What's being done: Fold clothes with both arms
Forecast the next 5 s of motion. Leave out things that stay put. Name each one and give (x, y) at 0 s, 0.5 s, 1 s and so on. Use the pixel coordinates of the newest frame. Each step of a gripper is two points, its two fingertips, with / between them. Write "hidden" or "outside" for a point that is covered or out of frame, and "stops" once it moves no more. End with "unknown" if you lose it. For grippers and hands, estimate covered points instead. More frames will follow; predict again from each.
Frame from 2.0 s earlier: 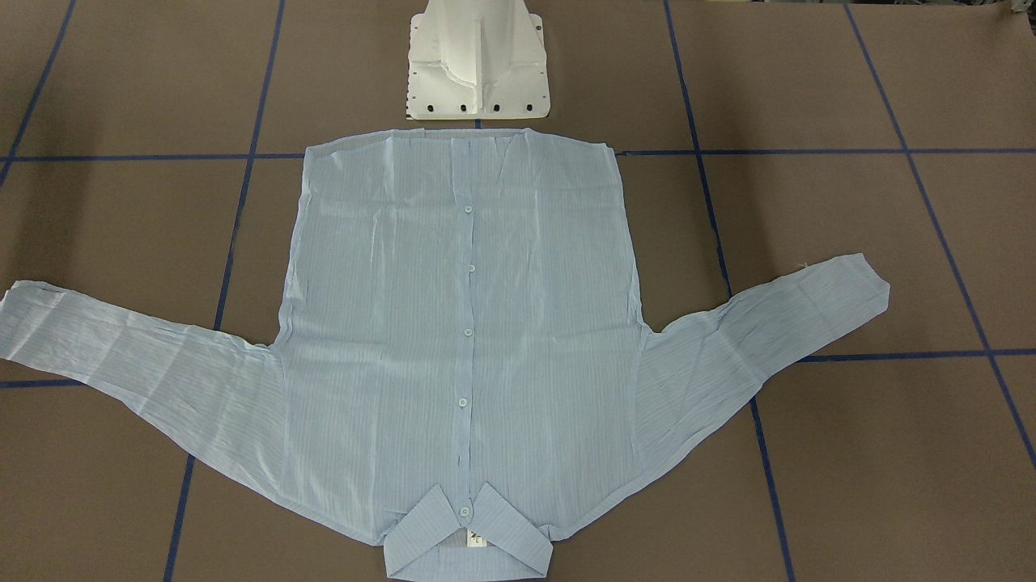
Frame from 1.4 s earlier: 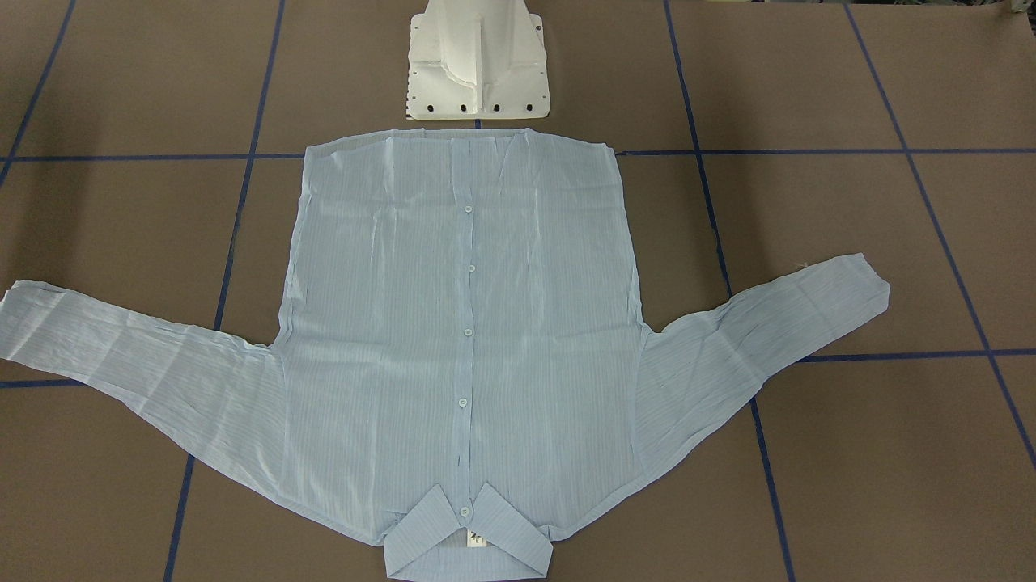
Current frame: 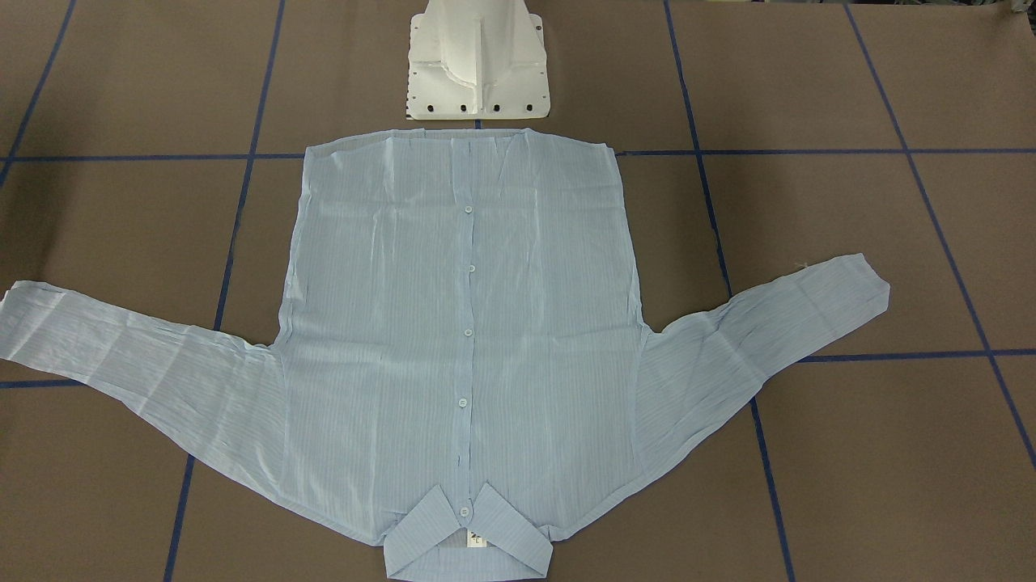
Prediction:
light blue button-up shirt: (453, 346) (453, 346) (453, 346) (453, 346) (453, 346) (454, 346) (455, 346) (456, 346) (463, 346) (472, 347) (479, 347)
robot's right gripper: outside outside (5, 343)/outside (8, 346)/outside (4, 350)/outside (5, 350)/outside outside (13, 361)/(12, 361) (98, 402)/(97, 402) (301, 421)/(300, 420) (461, 393)/(460, 393)

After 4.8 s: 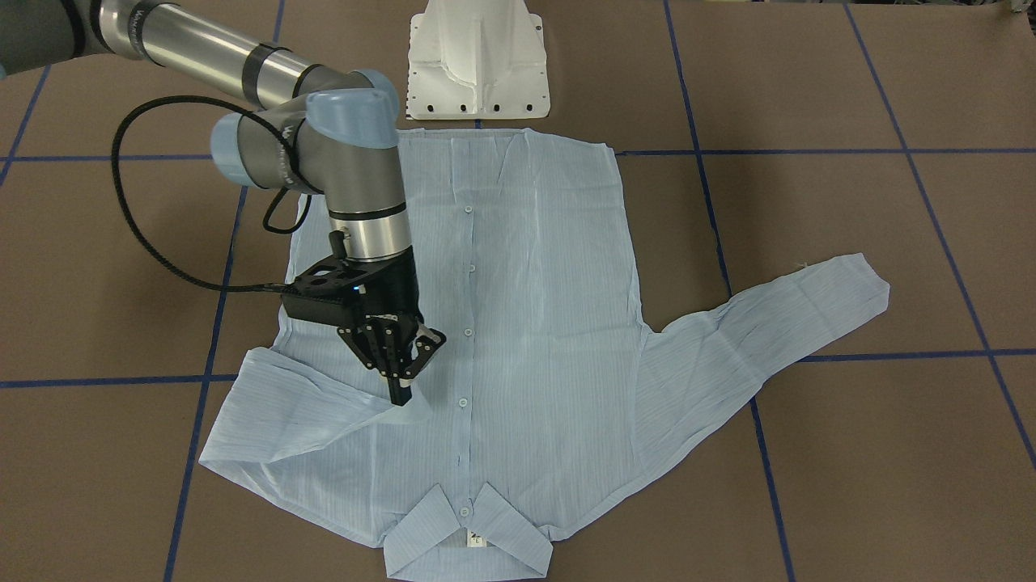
robot's left gripper: outside outside outside outside outside outside/(1022, 235) (978, 291)/(931, 281) (883, 289)/(854, 285) (861, 266)/(832, 260) (870, 258)/(840, 252) (871, 259)/(842, 254)
robot's right gripper: (399, 403)/(398, 403) (526, 375)/(525, 375) (569, 355)/(557, 354) (585, 372)/(525, 364) (513, 402)/(441, 394) (279, 398)/(197, 401) (33, 365)/outside outside stops

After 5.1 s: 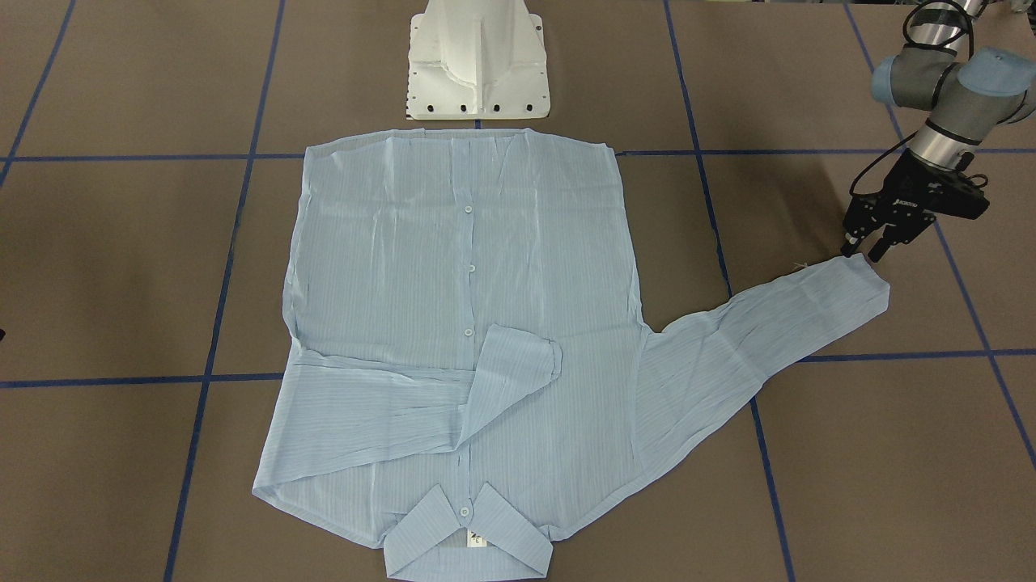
light blue button-up shirt: (489, 346) (489, 346) (486, 347) (483, 348) (480, 349) (475, 349) (469, 348) stops
robot's left gripper: (871, 260)/(843, 255) (869, 263)/(846, 260) (858, 263)/(858, 263) (868, 276)/(867, 276) (786, 333)/(786, 332) (594, 347)/(594, 347) (467, 304)/(467, 304) (413, 274)/(413, 274) (399, 270)/(398, 269) (400, 259)/(372, 245) (464, 268)/(410, 241)
robot's right gripper: outside outside outside outside outside outside outside outside outside (2, 340)/outside (140, 312)/(64, 315)

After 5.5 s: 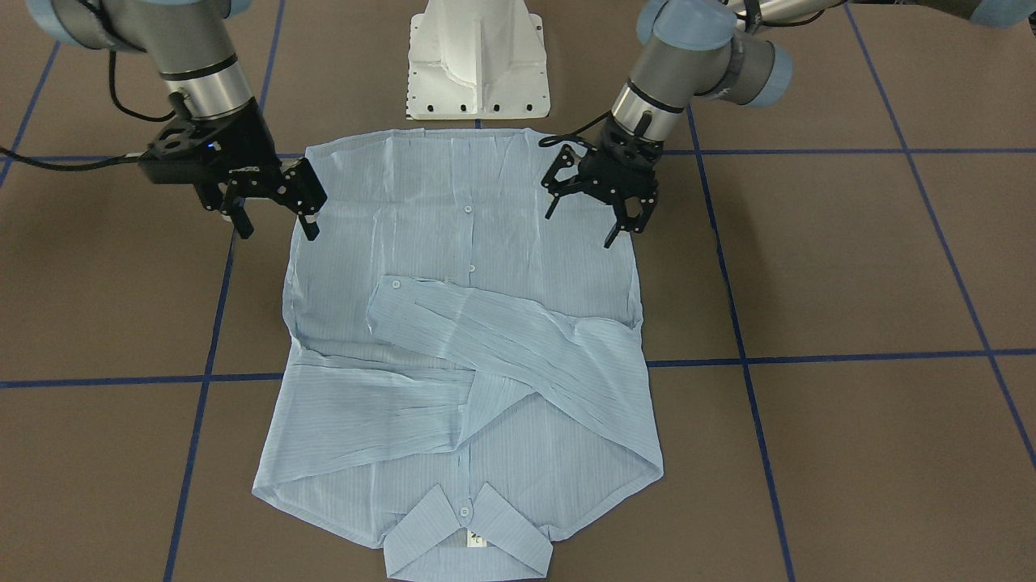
robot's left gripper: (603, 246)/(550, 219) (661, 213)/(610, 199) (648, 182)/(600, 177) (638, 164)/(594, 160) (628, 156)/(589, 152) (618, 157)/(584, 154) (605, 160)/(601, 159) stops
robot's right gripper: (314, 237)/(253, 236) (348, 196)/(292, 195) (346, 196)/(291, 195) (347, 197)/(292, 195) (348, 197)/(293, 195) (348, 198)/(293, 196) (348, 198)/(294, 196) (342, 198)/(288, 196) (319, 189)/(268, 189) (322, 169)/(281, 169) (325, 155)/(301, 155)

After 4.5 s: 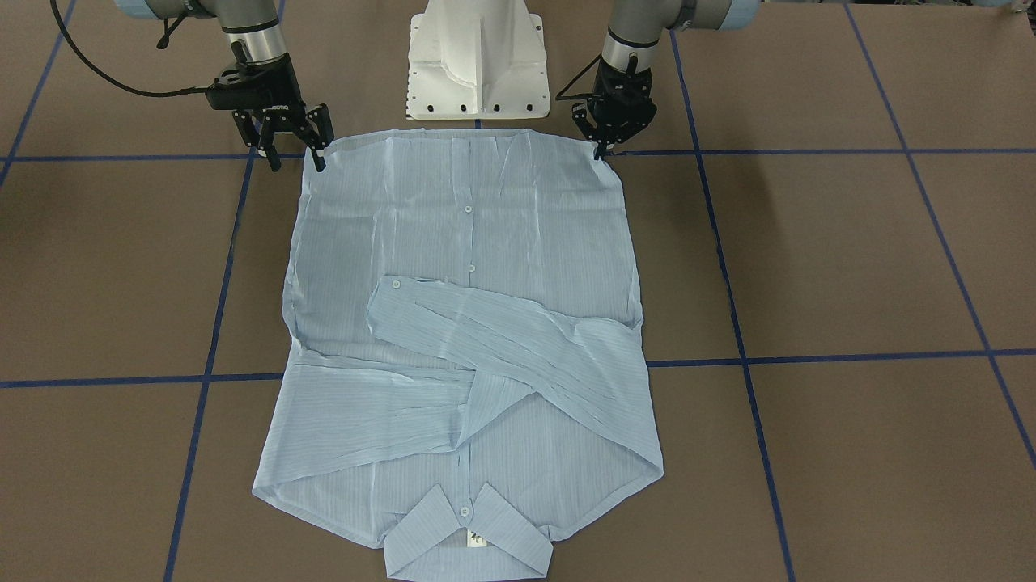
light blue button-up shirt: (463, 348) (463, 348) (463, 348) (463, 348) (463, 348) (463, 348) (463, 347) (463, 336) (461, 291) (459, 246) (457, 269)
robot's left gripper: (598, 160)/(598, 160) (599, 162)/(598, 162) (599, 162)/(599, 162) (599, 162)/(598, 162) (598, 160)/(597, 160) (598, 160)/(597, 160) (596, 159)/(596, 159) (590, 144)/(590, 144) (593, 42)/(592, 41) (593, 45)/(593, 45) (626, 147)/(626, 147)
robot's right gripper: (322, 169)/(282, 169) (325, 155)/(302, 155) (322, 153)/(303, 153) (319, 156)/(300, 155) (321, 159)/(305, 158) (322, 160)/(312, 160) (316, 160)/(315, 160) (306, 142)/(306, 142) (292, 40)/(292, 40) (303, 49)/(303, 49) (279, 136)/(278, 136)

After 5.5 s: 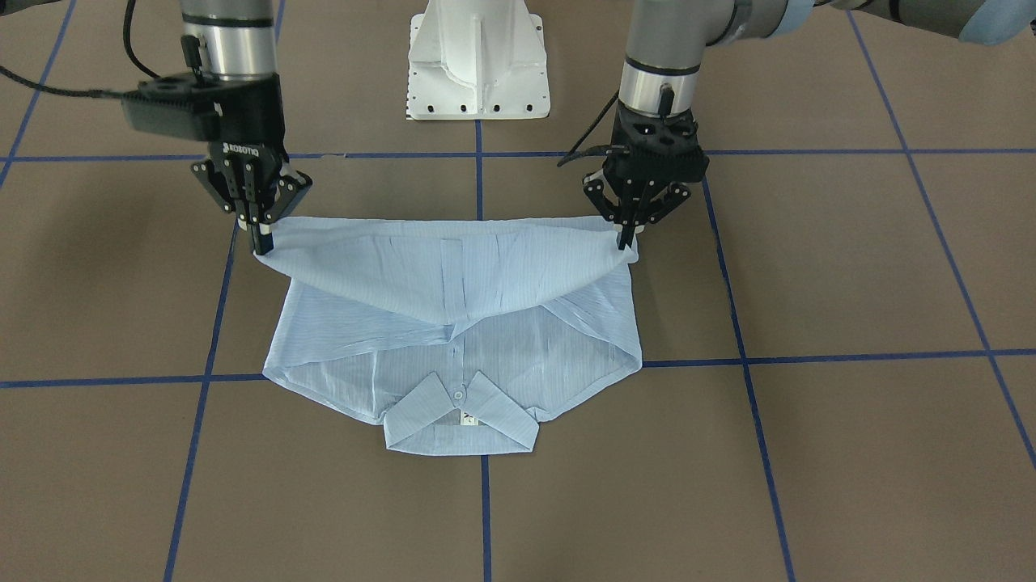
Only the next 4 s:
robot's left gripper: (625, 246)/(624, 246) (622, 321)/(621, 321) (633, 356)/(633, 356) (640, 369)/(640, 369) (643, 363)/(620, 361) (668, 307)/(610, 294) (643, 254)/(593, 243) (623, 245)/(589, 238) (611, 242)/(611, 242)
robot's right gripper: (264, 253)/(264, 253) (260, 346)/(260, 346) (243, 379)/(242, 379) (253, 379)/(252, 378) (282, 380)/(253, 372) (306, 371)/(244, 356) stops

